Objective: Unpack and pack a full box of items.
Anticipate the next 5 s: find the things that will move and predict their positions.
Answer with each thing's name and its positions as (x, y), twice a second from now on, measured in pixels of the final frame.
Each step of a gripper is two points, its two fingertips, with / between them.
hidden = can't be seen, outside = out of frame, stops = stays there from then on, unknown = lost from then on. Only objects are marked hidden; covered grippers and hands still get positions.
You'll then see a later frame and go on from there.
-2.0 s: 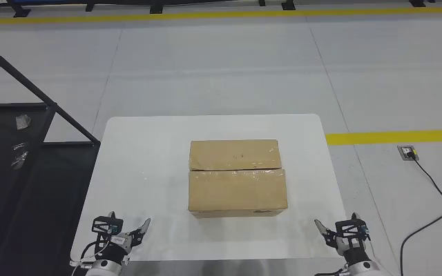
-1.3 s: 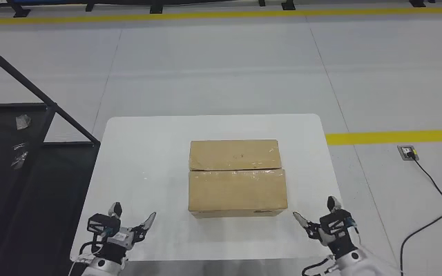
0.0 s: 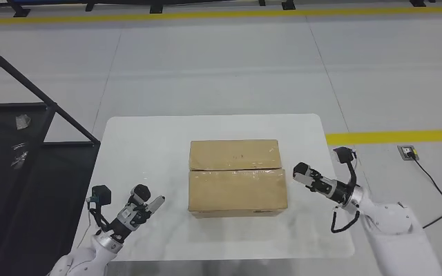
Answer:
robot's left gripper: (143, 187)/(163, 199) (145, 187)/(166, 199) (150, 187)/(170, 200) (173, 203)/(195, 230) (173, 206)/(197, 233) (174, 206)/(198, 233) (172, 205)/(197, 231) (171, 206)/(196, 231) (176, 207)/(202, 233) (181, 209)/(209, 232) (180, 207)/(208, 227)
robot's right gripper: (295, 177)/(295, 168) (287, 176)/(282, 170) (297, 207)/(273, 189) (281, 244)/(272, 213) (307, 193)/(286, 183) (277, 184)/(266, 190) (272, 151)/(265, 173) (267, 131)/(261, 150) (266, 111)/(268, 127) (260, 106)/(270, 119) (259, 113)/(272, 124)

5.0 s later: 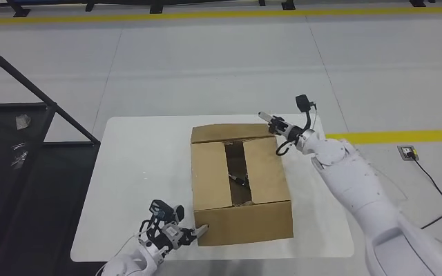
cardboard box: (240, 180) (233, 182) (232, 180) (232, 180) (231, 180) (230, 180) (230, 180) (230, 180) (228, 180) stops
robot's left gripper: (180, 207)/(208, 227) (168, 201)/(197, 217) (145, 190)/(171, 199) (124, 189)/(143, 185) (117, 190)/(139, 179) (120, 188)/(142, 187) (145, 194)/(173, 213) (171, 193)/(204, 217) (149, 182)/(184, 193) (128, 188)/(161, 190) (125, 191)/(158, 191)
robot's right gripper: (259, 113)/(272, 124) (261, 117)/(270, 128) (255, 121)/(258, 127) (248, 131)/(251, 136) (221, 154)/(230, 163) (214, 152)/(218, 168) (211, 143)/(212, 159) (198, 140)/(200, 154) (190, 146)/(195, 155) (207, 148)/(209, 148) (218, 155)/(220, 151)

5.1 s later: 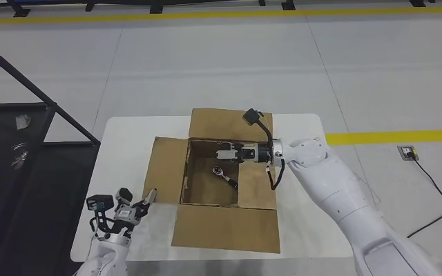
robot's left gripper: (123, 190)/(156, 190) (112, 174)/(148, 182) (184, 176)/(217, 199) (188, 174)/(222, 196) (225, 180)/(248, 180) (236, 184)/(256, 177) (244, 182)/(259, 179) (263, 174)/(279, 176) (284, 180)/(310, 183) (289, 176)/(315, 179) (222, 158)/(230, 161)
robot's right gripper: (218, 155)/(220, 151) (216, 183)/(217, 158) (262, 218)/(263, 173) (270, 216)/(273, 175) (319, 243)/(298, 182) (352, 254)/(318, 187) (348, 255)/(314, 186) (379, 252)/(343, 180) (405, 257)/(368, 192) (411, 253)/(373, 188) (353, 242)/(328, 178)

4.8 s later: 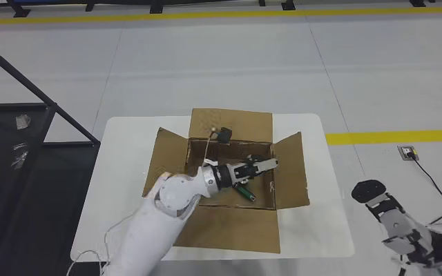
chrome socket: (243, 179) (243, 179) (243, 179) (243, 179) (243, 179) (243, 179) (240, 173) (262, 170) (291, 168) (290, 172) (297, 172)
robot's left gripper: (261, 160)/(276, 162) (167, 164)/(164, 167) (140, 176)/(134, 177) (142, 176)/(135, 176) (135, 179)/(124, 176) (137, 178)/(127, 175) (138, 177)/(128, 174) (140, 175)/(130, 172) (144, 174)/(134, 170) (143, 172)/(132, 168) (142, 172)/(130, 168)
robot's right gripper: (394, 248)/(360, 182) (270, 217)/(269, 174) (233, 191)/(251, 165) (230, 195)/(250, 166) (229, 190)/(254, 164) (232, 188)/(248, 171) (237, 178)/(243, 172) (237, 163)/(244, 157) (287, 167)/(297, 163) (287, 172)/(295, 170) (288, 170)/(297, 168)

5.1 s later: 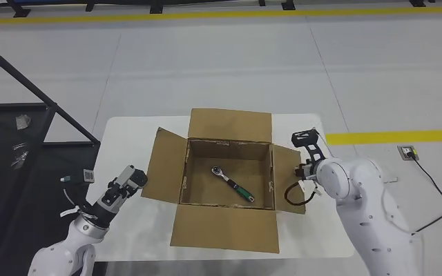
chrome socket: (299, 171) (318, 166) (317, 168) (316, 169) (316, 170) (314, 171) (314, 171) (314, 171) hidden hidden hidden
robot's left gripper: (141, 172)/(130, 168) (141, 173)/(130, 168) (141, 173)/(131, 168) (141, 175)/(131, 169) (142, 175)/(133, 170) (139, 173)/(130, 168) (100, 165)/(89, 155) (95, 189)/(96, 176) (104, 183)/(109, 172) (136, 179)/(147, 170) (151, 172)/(157, 166)
robot's right gripper: (295, 169)/(304, 167) (315, 164)/(324, 165) (313, 166)/(321, 167) (309, 170)/(317, 171) (300, 169)/(321, 171) (299, 158)/(335, 161) (317, 149)/(361, 155) (326, 147)/(373, 157) (308, 149)/(359, 147) (265, 175)/(305, 155) (261, 175)/(299, 155)

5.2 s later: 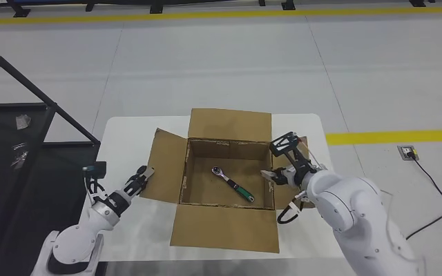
cardboard box: (227, 178) (215, 176) (206, 175) (198, 173) (197, 172) (197, 172) (197, 172) (197, 172) (202, 171) (207, 171) (211, 172)
green-handled ratchet wrench: (233, 184) (222, 183) (214, 182) (208, 180) (207, 179) (207, 179) (207, 179) (207, 179) (209, 180) (213, 180) (218, 180)
robot's left gripper: (152, 168)/(153, 167) (139, 167)/(139, 167) (129, 168)/(130, 168) (120, 165)/(121, 165) (114, 171)/(117, 161) (104, 178)/(100, 169) (104, 179)/(96, 171) (112, 176)/(117, 165) (129, 168)/(133, 165) (136, 171)/(137, 170) (143, 175)/(143, 175)
robot's right gripper: (259, 175)/(296, 154) (249, 170)/(284, 147) (246, 171)/(280, 146) (242, 174)/(275, 147) (221, 167)/(250, 132) (195, 184)/(213, 150) (189, 187)/(207, 154) (188, 187)/(207, 155) (191, 188)/(212, 160) (192, 186)/(216, 159) (200, 186)/(224, 160)

